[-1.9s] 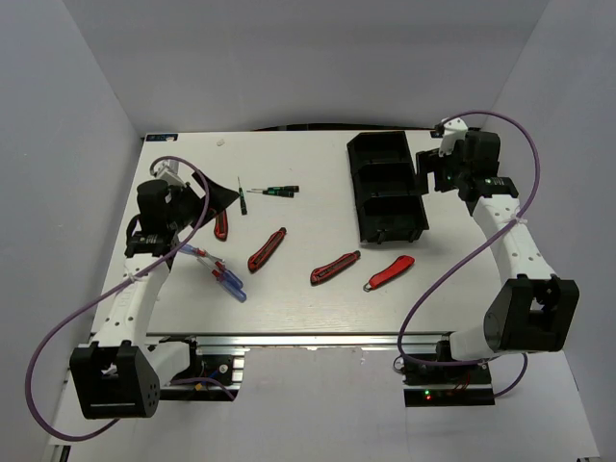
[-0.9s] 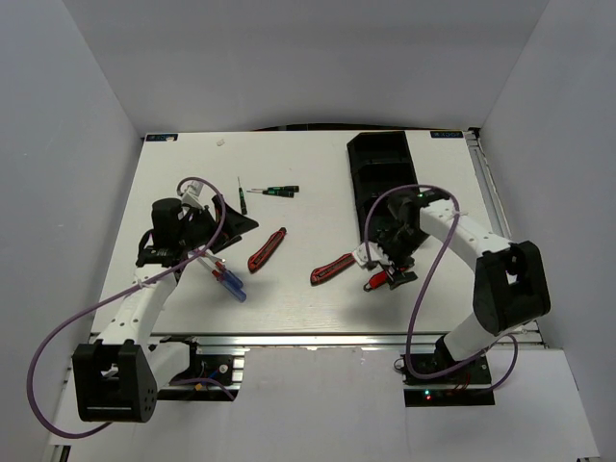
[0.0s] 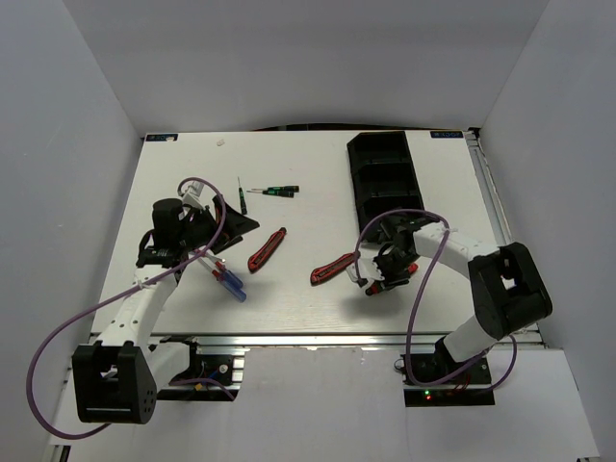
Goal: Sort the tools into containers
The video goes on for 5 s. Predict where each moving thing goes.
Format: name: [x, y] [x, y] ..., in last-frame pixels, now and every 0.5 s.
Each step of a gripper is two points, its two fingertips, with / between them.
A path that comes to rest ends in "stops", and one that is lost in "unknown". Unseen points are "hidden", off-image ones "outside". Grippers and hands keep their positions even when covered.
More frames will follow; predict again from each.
red utility knife: [392, 279] [371, 232] [390, 213] [394, 221] stops
red and black utility knife: [335, 268] [335, 268] [335, 268] [335, 268] [335, 268] [335, 268] [335, 267] [351, 250] [373, 234] [394, 218] [394, 220]
robot's left gripper: [242, 236]/[258, 224] [251, 239]/[267, 228] [272, 237]/[291, 231] [303, 242]/[323, 245] [326, 246]/[346, 256] [329, 261]/[347, 273] [330, 263]/[338, 269] [371, 209]/[379, 216] [394, 188]/[400, 195] [396, 183]/[410, 197] [386, 177]/[402, 190]
robot's right gripper: [386, 289]/[381, 279] [357, 246]/[353, 234] [382, 215]/[384, 205] [382, 213]/[389, 191] [380, 210]/[387, 189] [387, 207]/[396, 188] [392, 204]/[403, 185] [402, 193]/[415, 173] [418, 185]/[434, 165] [417, 191]/[432, 172] [408, 203]/[419, 179]

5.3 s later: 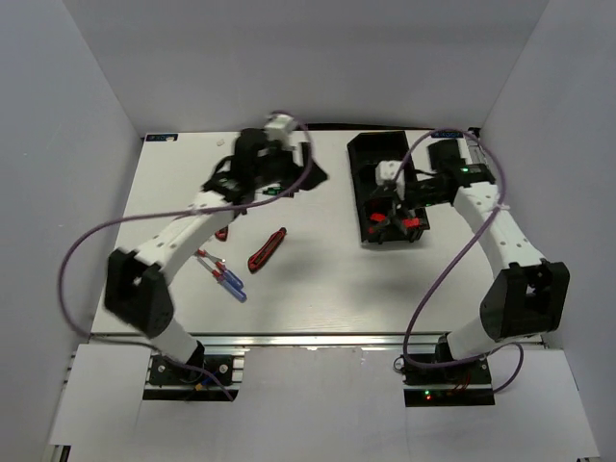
red and black utility knife: [267, 249] [267, 249] [267, 249] [269, 251] [283, 255] [310, 226] [362, 196] [402, 206] [393, 207] stops
robot's left gripper: [309, 172]/[330, 176] [233, 196]/[258, 191] [212, 219]/[237, 210] [211, 224]/[237, 214] [212, 224]/[237, 214] [220, 219]/[245, 208] [239, 215]/[263, 204] [250, 214]/[273, 203] [249, 221]/[272, 210] [247, 234]/[269, 221] [220, 246]/[232, 232]
robot's right gripper: [371, 228]/[370, 198] [292, 252]/[277, 226] [266, 265]/[253, 243] [269, 267]/[259, 249] [283, 269]/[277, 259] [300, 230]/[296, 218] [375, 199]/[377, 187] [394, 213]/[396, 201] [388, 213]/[393, 189] [352, 224]/[355, 202] [341, 226]/[345, 204]

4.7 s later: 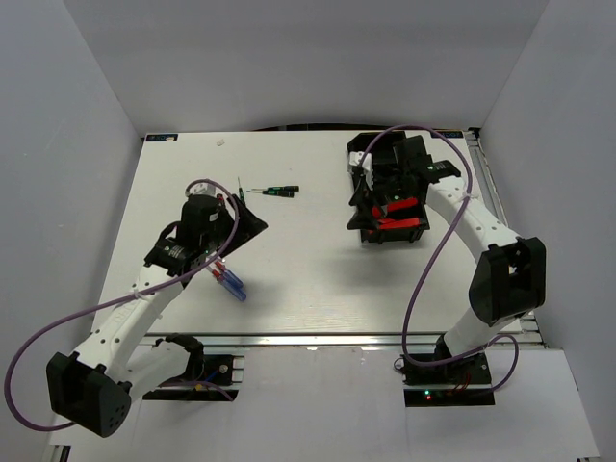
blue-handled screwdriver: [196, 251] [196, 251] [196, 251] [196, 251] [196, 251] [195, 247] [186, 224] [183, 201] [219, 198] [266, 204] [292, 209]
blue-handled screwdriver: [225, 270] [225, 270] [225, 270] [225, 270] [225, 270] [225, 269] [217, 256] [213, 250] stops
robot's left gripper: [243, 238]/[264, 223] [216, 249]/[226, 237] [214, 265]/[223, 256] [182, 250]/[191, 238] [183, 254]/[190, 244] [185, 248]/[188, 243] [171, 229]/[173, 223] [163, 196]/[165, 189] [195, 184]/[198, 178] [262, 195]/[265, 191] [288, 198]/[292, 194]
robot's right gripper: [346, 226]/[349, 204] [341, 229]/[345, 208] [342, 238]/[346, 216] [343, 240]/[347, 217] [343, 239]/[347, 216] [343, 236]/[346, 213] [343, 232]/[347, 209] [343, 230]/[346, 206] [340, 224]/[343, 200] [321, 211]/[326, 192] [294, 209]/[305, 201]

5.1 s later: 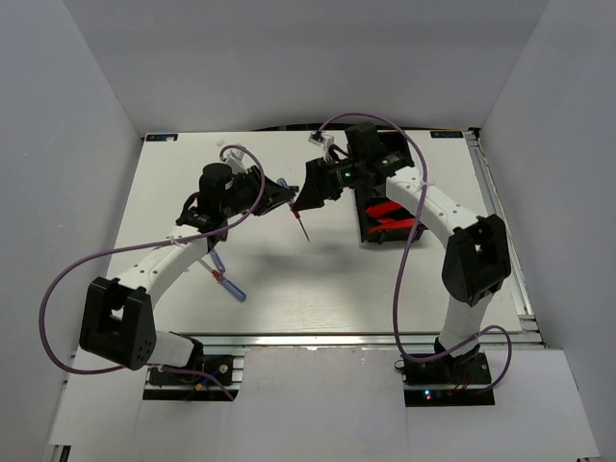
red and black utility knife: [220, 218] hidden [220, 218] [220, 218] [220, 218] [220, 218] [220, 218] [220, 218] [222, 218] [222, 214] [275, 188]
blue-handled screwdriver: [294, 209] [300, 205] [310, 204] [366, 175] [386, 178] [385, 188] stops
robot's left gripper: [290, 196]/[294, 193] [296, 193]/[300, 189] [285, 188]/[302, 175] [235, 193]/[253, 177] [223, 226]/[242, 208] [216, 235]/[236, 216] [209, 236]/[231, 219] [207, 212]/[229, 205] [215, 220]/[228, 217] [218, 217]/[228, 215] [260, 184]/[270, 180]
robot's right gripper: [292, 208]/[304, 201] [291, 207]/[292, 206] [297, 209]/[300, 206] [363, 169]/[365, 163] [391, 174]/[392, 167] [389, 183]/[391, 158] [358, 181]/[362, 153] [344, 195]/[347, 172] [351, 188]/[356, 166] [355, 184]/[361, 163] [360, 175]/[367, 153]

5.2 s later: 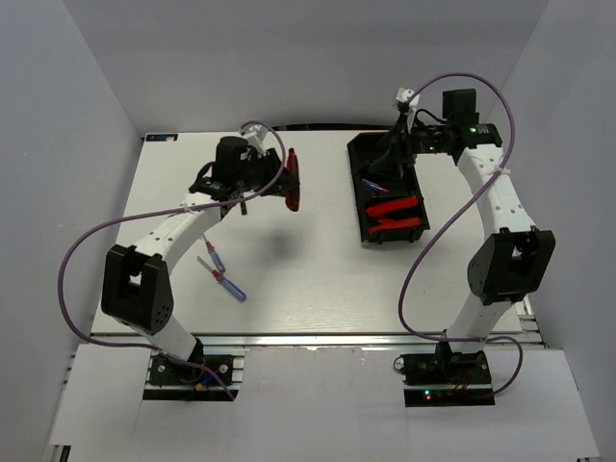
red and black utility knife: [293, 180] [354, 192] [394, 202] [396, 208] [395, 211] [393, 215] stops
robot's left gripper: [289, 184]/[298, 181] [373, 188]/[380, 190] [394, 203]/[401, 208] [392, 205]/[399, 212] [393, 204]/[404, 217] [388, 198]/[404, 215] [279, 190]/[306, 192] [218, 216]/[244, 203] [186, 226]/[213, 210] [178, 227]/[206, 211] [177, 228]/[205, 212]
robot's right gripper: [368, 168]/[377, 145] [387, 168]/[398, 146] [398, 171]/[410, 150] [398, 177]/[409, 156] [397, 179]/[408, 159] [397, 183]/[408, 160] [358, 213]/[362, 185] [276, 277]/[281, 254] [228, 303]/[240, 279] [230, 297]/[239, 280] [234, 290]/[236, 285]

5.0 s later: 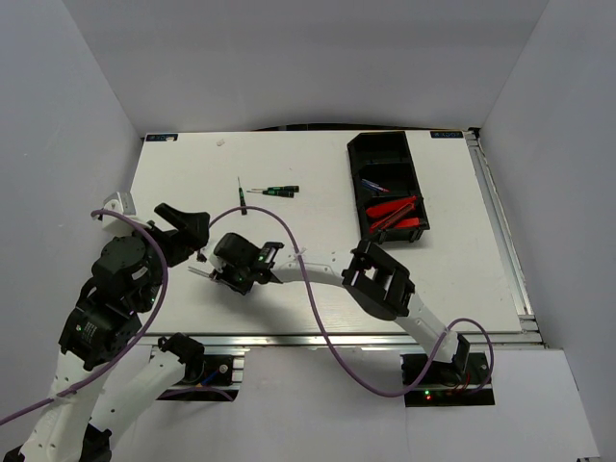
blue-handled screwdriver: [219, 278] [218, 297] [286, 214] [384, 168] [395, 178] stops
blue-handled screwdriver: hidden [213, 250] [213, 250] [213, 250] [213, 250] [213, 250] [213, 250] [219, 242] [226, 234] [250, 213] [294, 195]
robot's left gripper: [178, 228]/[206, 212] [181, 223]/[209, 207] [196, 208]/[227, 194] [220, 210]/[250, 199] [223, 214]/[252, 202] [223, 221]/[252, 209] [204, 245]/[228, 229] [209, 263]/[225, 252] [214, 260]/[217, 258] [252, 223]/[255, 221] [305, 201]/[307, 200]
robot's right gripper: [234, 290]/[237, 284] [237, 301]/[238, 295] [302, 222]/[302, 215] [405, 171]/[405, 165] [413, 181]/[414, 176] [410, 185]/[413, 165] [376, 192]/[383, 168] [348, 219]/[353, 200] [346, 214]/[351, 196] [321, 191]/[327, 183] [292, 180]/[296, 182]

